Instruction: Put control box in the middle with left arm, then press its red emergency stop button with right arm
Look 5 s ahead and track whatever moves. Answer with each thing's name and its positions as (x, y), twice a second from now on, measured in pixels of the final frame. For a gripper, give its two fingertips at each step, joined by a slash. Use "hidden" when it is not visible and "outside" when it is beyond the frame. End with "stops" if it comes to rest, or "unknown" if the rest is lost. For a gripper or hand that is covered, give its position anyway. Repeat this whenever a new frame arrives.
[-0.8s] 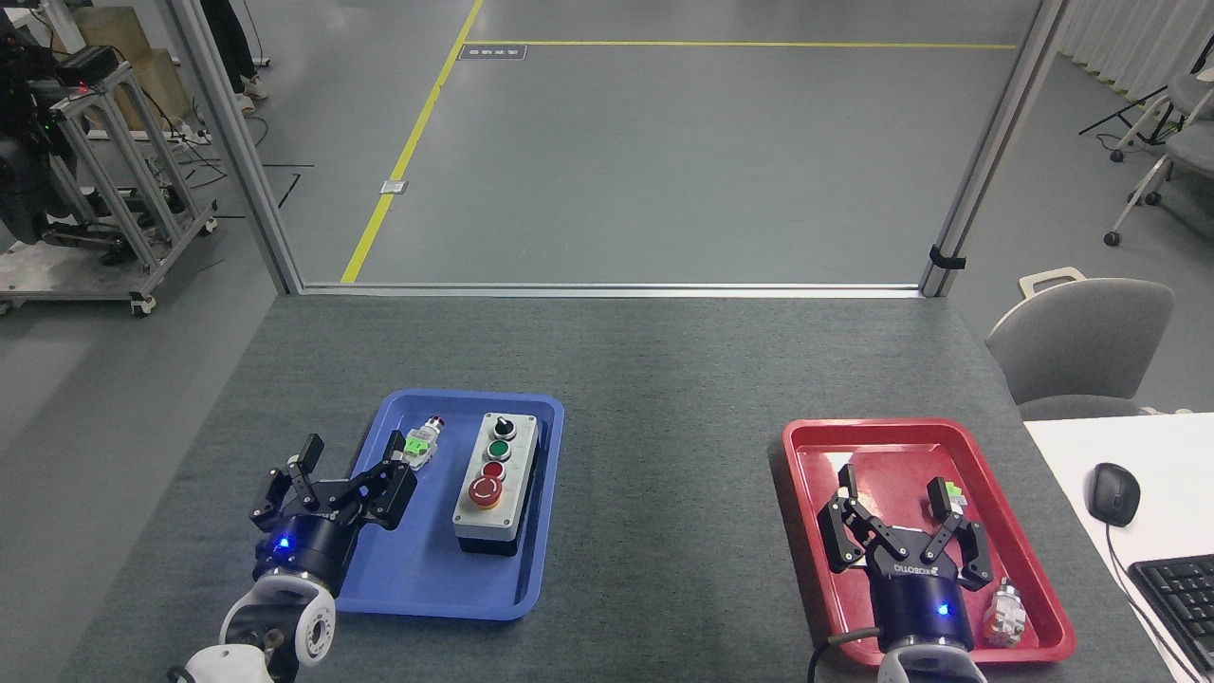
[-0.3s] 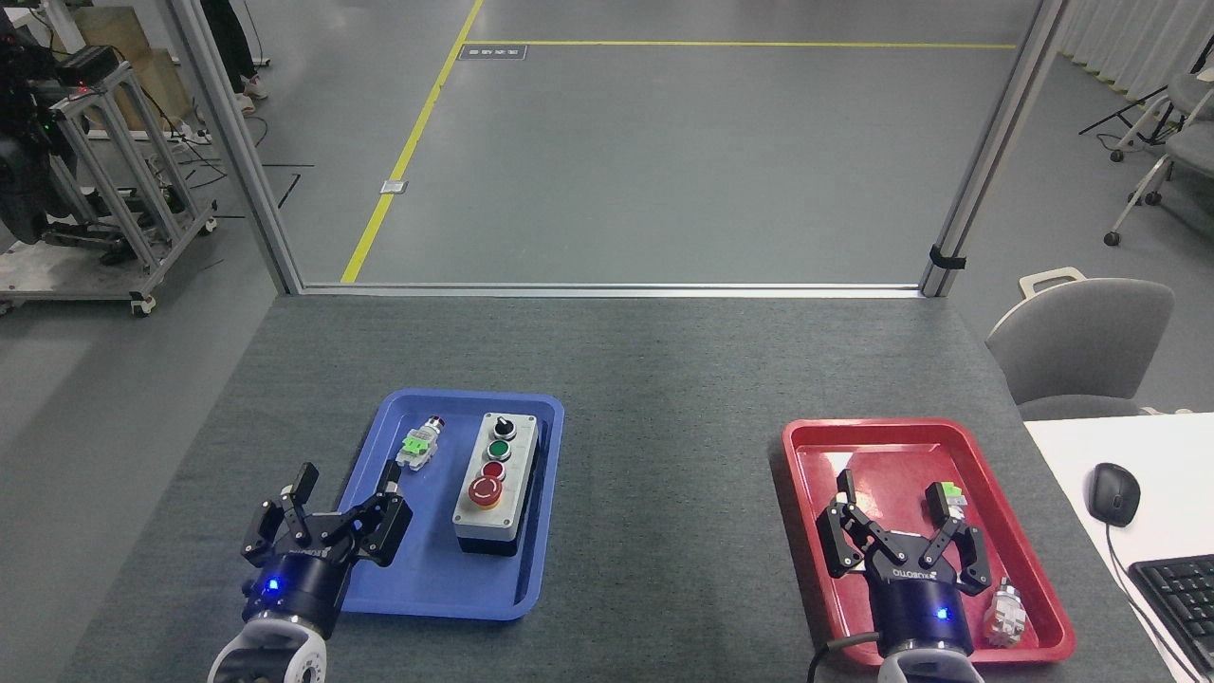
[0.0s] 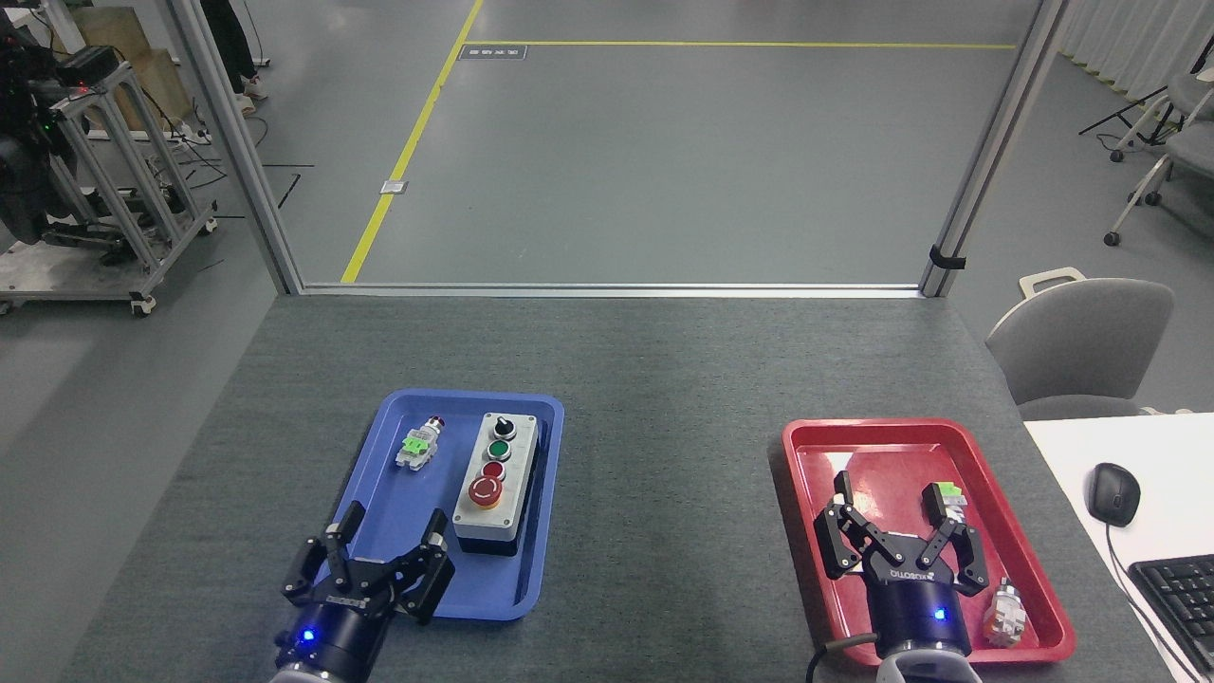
gray control box with buttons: (497, 482) (497, 482) (497, 482) (498, 481) (500, 477) (499, 452) (533, 429) (646, 495) (690, 541) (697, 558) (700, 565)
robot's left gripper: (362, 504)/(436, 509) (458, 545)/(530, 556) (445, 523)/(516, 532) (454, 509)/(524, 517) (465, 492)/(522, 497) (491, 475)/(491, 475) (517, 445)/(517, 445) (656, 512)/(656, 512) (650, 555)/(713, 591) (629, 589)/(700, 630) (442, 568)/(518, 598)
robot's right gripper: (924, 481)/(842, 472) (930, 483)/(847, 473) (921, 487)/(839, 478) (924, 487)/(843, 477) (926, 486)/(844, 476) (926, 486)/(844, 475) (928, 485)/(846, 475) (931, 481)/(849, 471) (937, 479)/(854, 470) (951, 478)/(867, 470) (961, 472)/(878, 464)

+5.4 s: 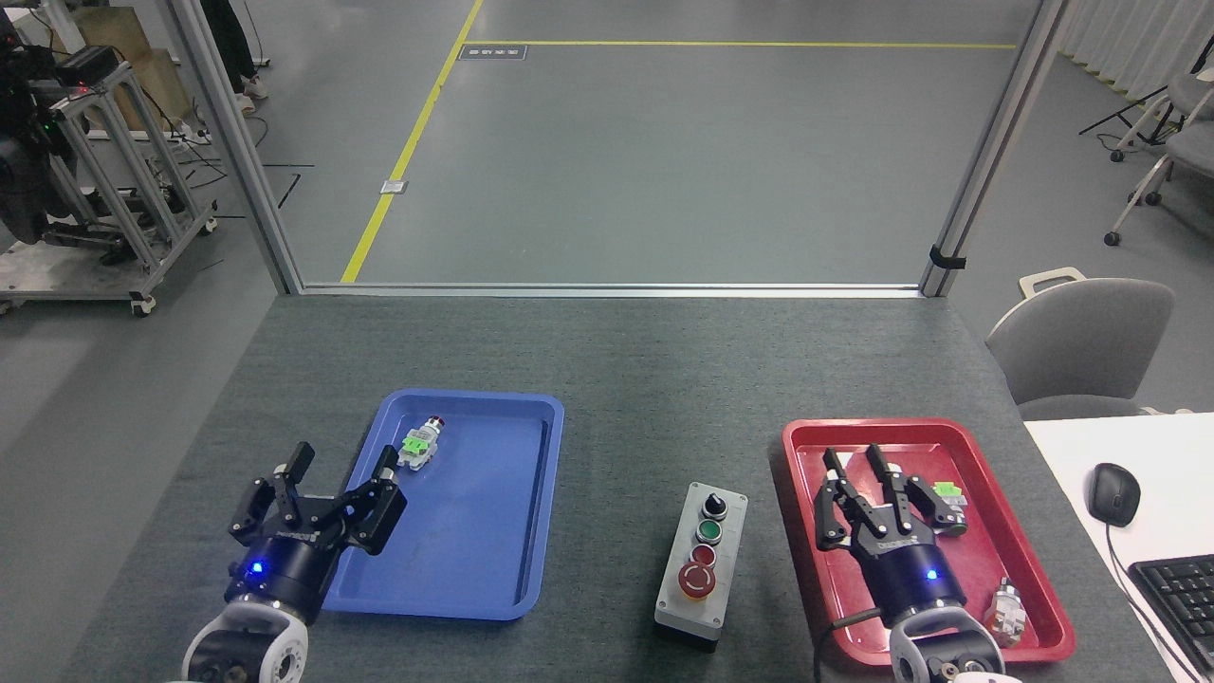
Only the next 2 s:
robot's left gripper: (304, 441)/(380, 441) (274, 438)/(349, 430) (275, 440)/(350, 430) (299, 467)/(371, 456) (326, 488)/(395, 475)
robot's right gripper: (837, 448)/(837, 448) (685, 515)/(685, 515) (672, 541)/(672, 541) (668, 558)/(668, 558) (785, 475)/(723, 486)

